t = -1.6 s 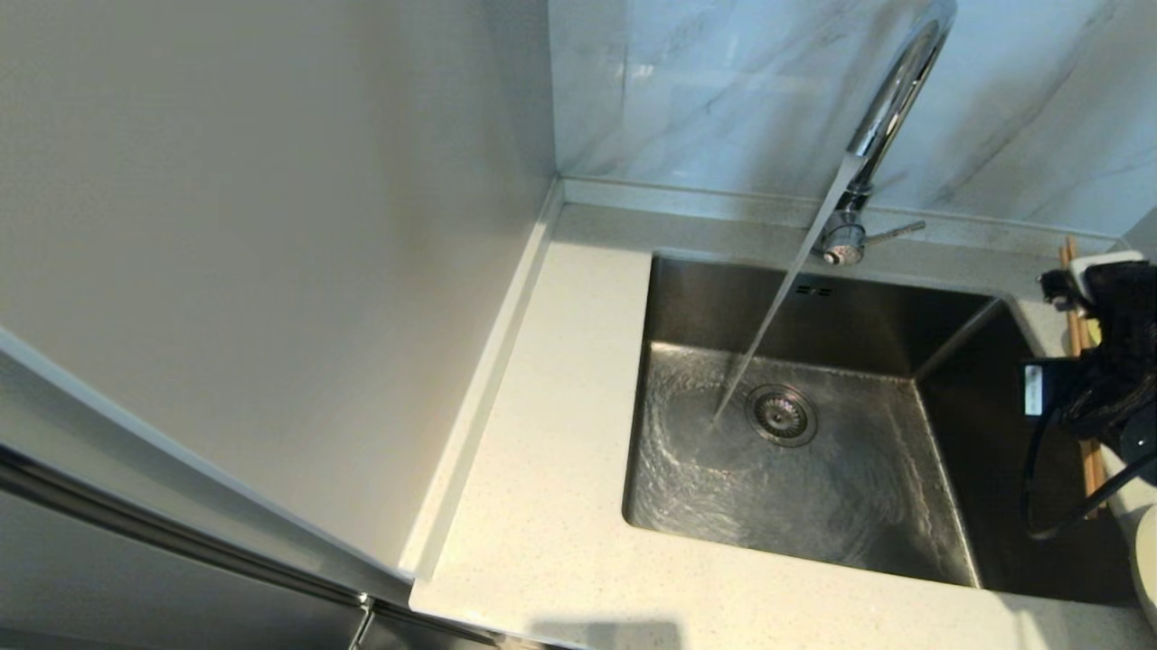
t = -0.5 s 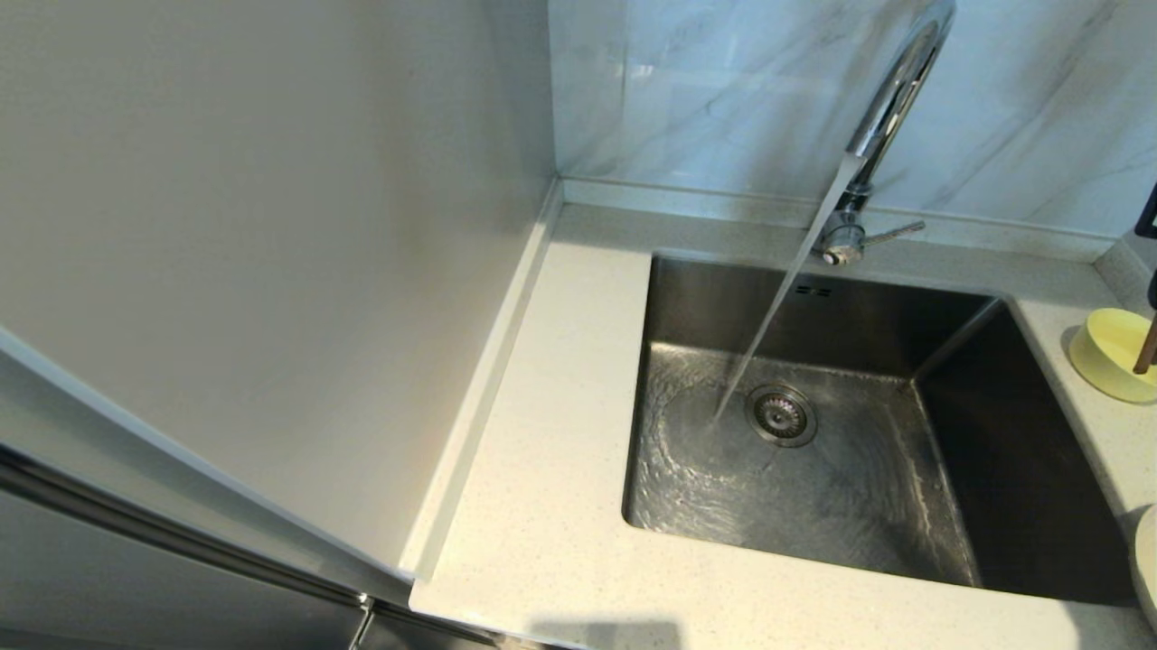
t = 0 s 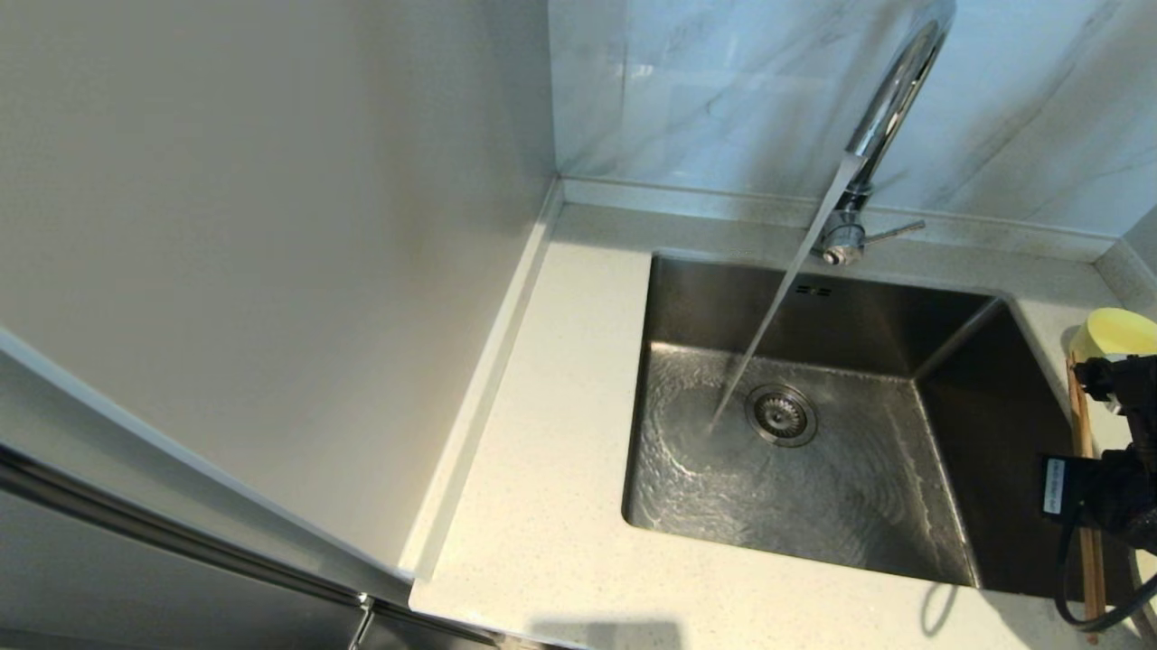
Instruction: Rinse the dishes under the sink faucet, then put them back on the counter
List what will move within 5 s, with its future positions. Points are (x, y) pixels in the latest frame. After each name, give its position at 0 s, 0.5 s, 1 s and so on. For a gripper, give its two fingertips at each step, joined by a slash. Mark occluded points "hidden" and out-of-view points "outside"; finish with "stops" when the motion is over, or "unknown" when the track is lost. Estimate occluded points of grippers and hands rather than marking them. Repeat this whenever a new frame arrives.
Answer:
wooden chopsticks: (1088, 497) hidden hidden hidden hidden hidden hidden (1151, 354) stops
robot's right gripper: (1065, 479)/(1082, 481) (1154, 354)/outside outside outside outside (1130, 341)/(1145, 343) (1146, 344)/outside (1151, 343)/outside (1120, 337)/outside (1154, 307)/outside outside

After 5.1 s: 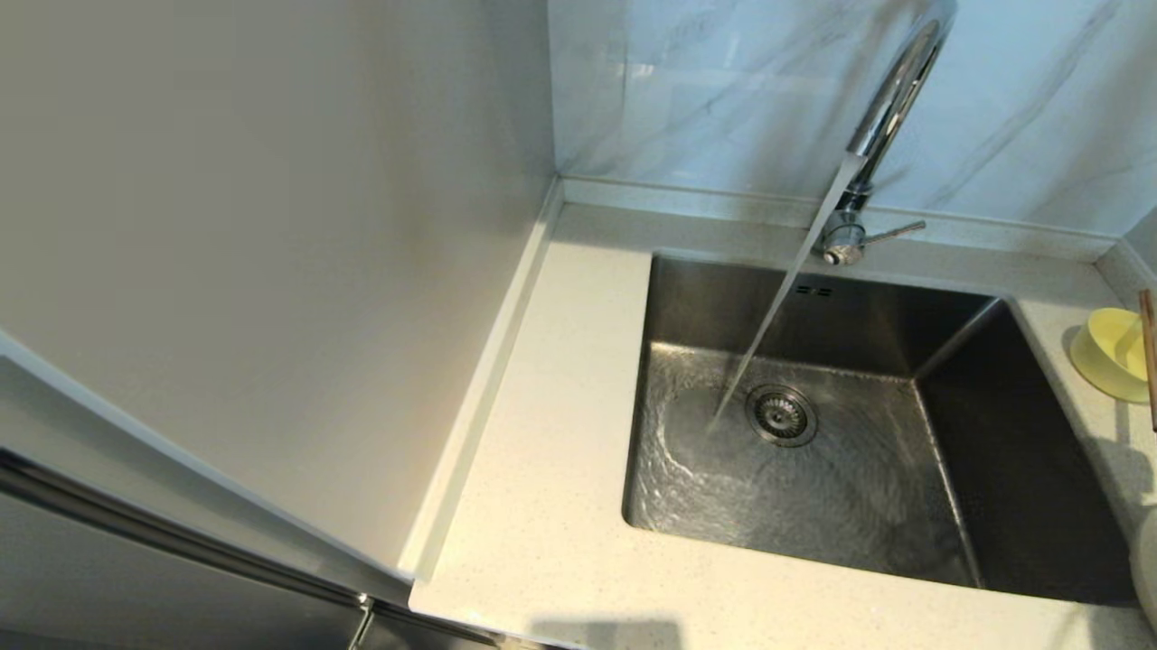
white plate: (1155, 563) (1155, 563) (1155, 563) (1155, 566) hidden hidden hidden (1028, 528) (888, 395) (813, 390) (798, 366)
robot's right gripper: outside (1151, 570)/outside (1130, 588)/outside (1134, 592)/outside outside outside (1127, 618)/(1130, 618) (980, 539)/(982, 539) (839, 427)/(841, 426) (765, 429)/(767, 428) (739, 394)/(741, 393)

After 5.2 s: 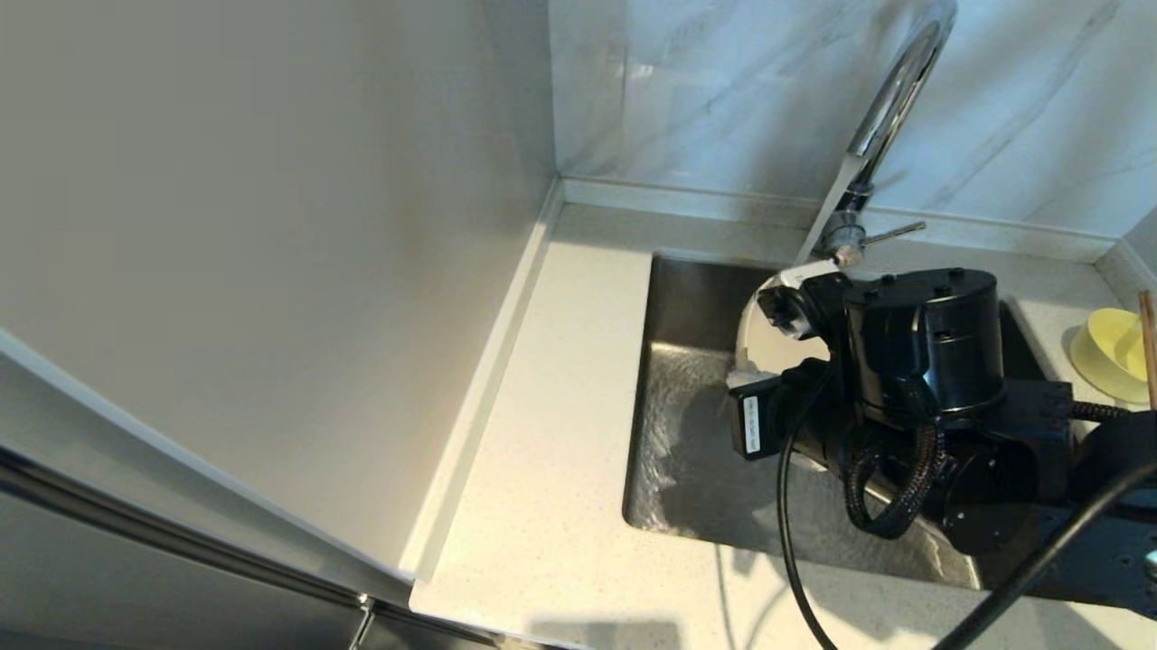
white plate: (794, 356) (796, 349) (793, 339) (794, 329) (806, 329) (817, 330) (839, 340) (869, 358) (894, 371) (909, 378) (925, 385)
robot's right gripper: (742, 381)/(744, 380) (744, 367)/(746, 367) (740, 361)/(742, 361) (740, 341)/(742, 341) (756, 334)/(758, 334) (767, 332)/(769, 332) (778, 338)/(780, 338) (824, 363)/(826, 363) (949, 259)/(950, 261) (928, 300)/(929, 302) (969, 235)/(969, 237)

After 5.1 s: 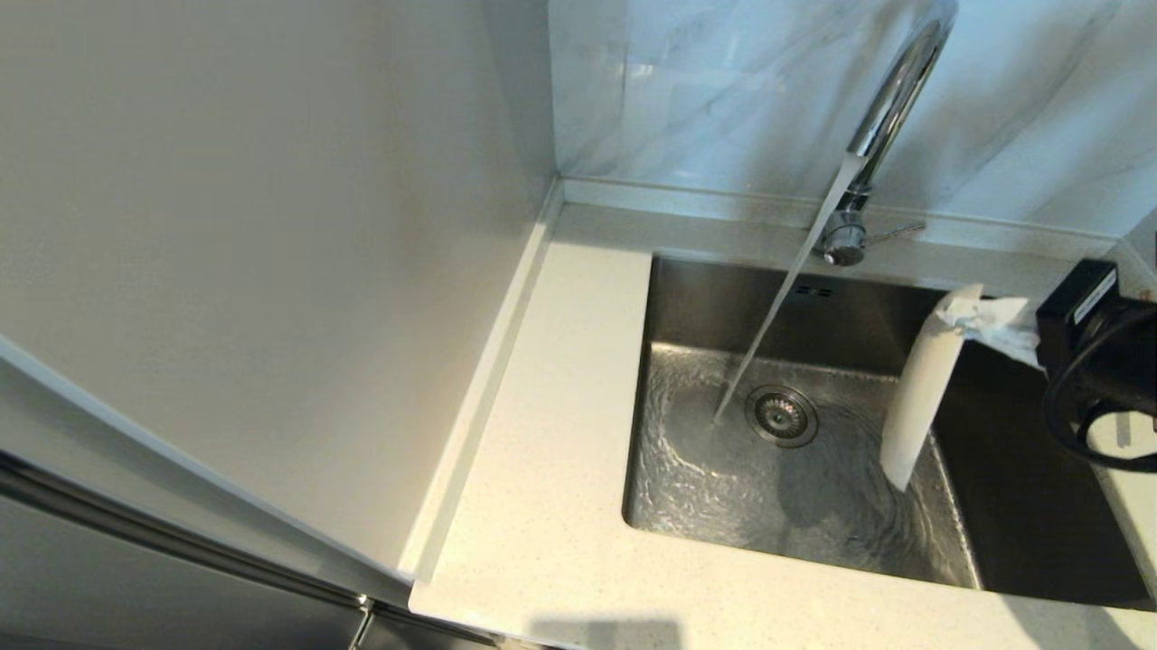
white plate: (929, 386) (961, 406) (1023, 400) (1090, 354) hidden (1152, 538) (1154, 544) (1155, 549) stops
robot's right gripper: (945, 311)/(946, 313) (988, 240)/(989, 242) (983, 322)/(984, 324) (1101, 365)/(1104, 366) outside (1124, 565)/(1128, 565) (1115, 558)/(1118, 558) (1126, 548)/(1130, 549) (1131, 543)/(1155, 547) (1110, 511)/outside (1124, 430)/outside

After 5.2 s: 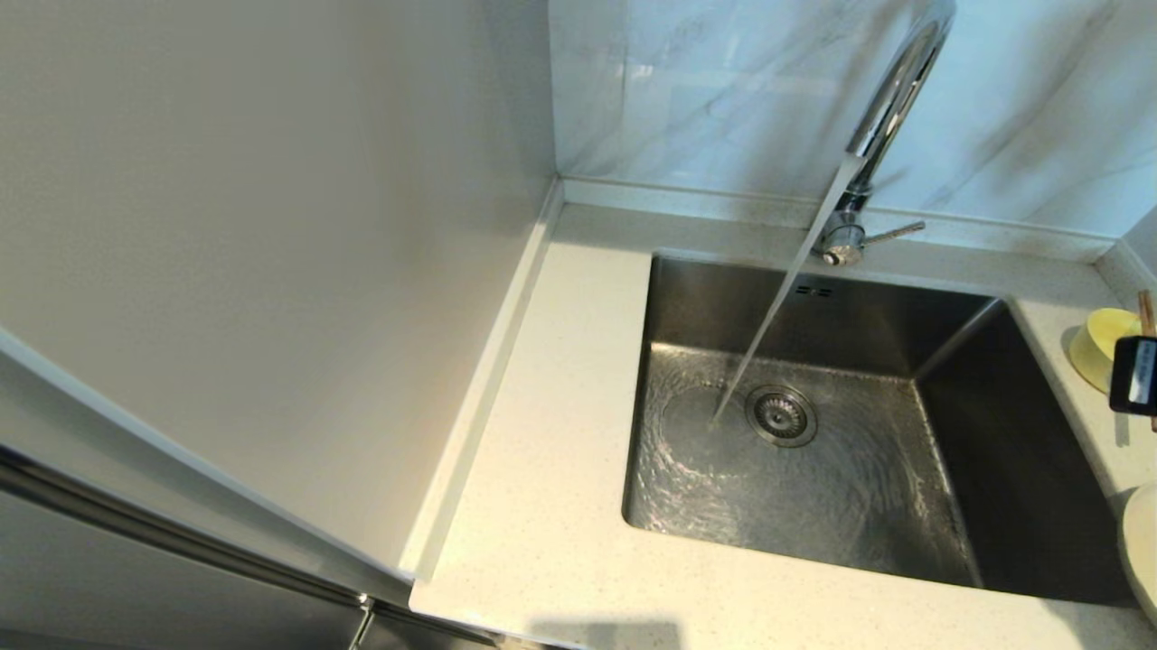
robot's right gripper: (1123, 392)/(1126, 392) (1006, 335)/(1009, 336) (959, 302)/(962, 302) (932, 291)/(934, 292) (916, 270)/(918, 271) (909, 254)/(911, 255) (899, 251)/(901, 252) (906, 231)/(908, 232) (931, 250)/(933, 251) (1036, 365)/(1039, 365) outside

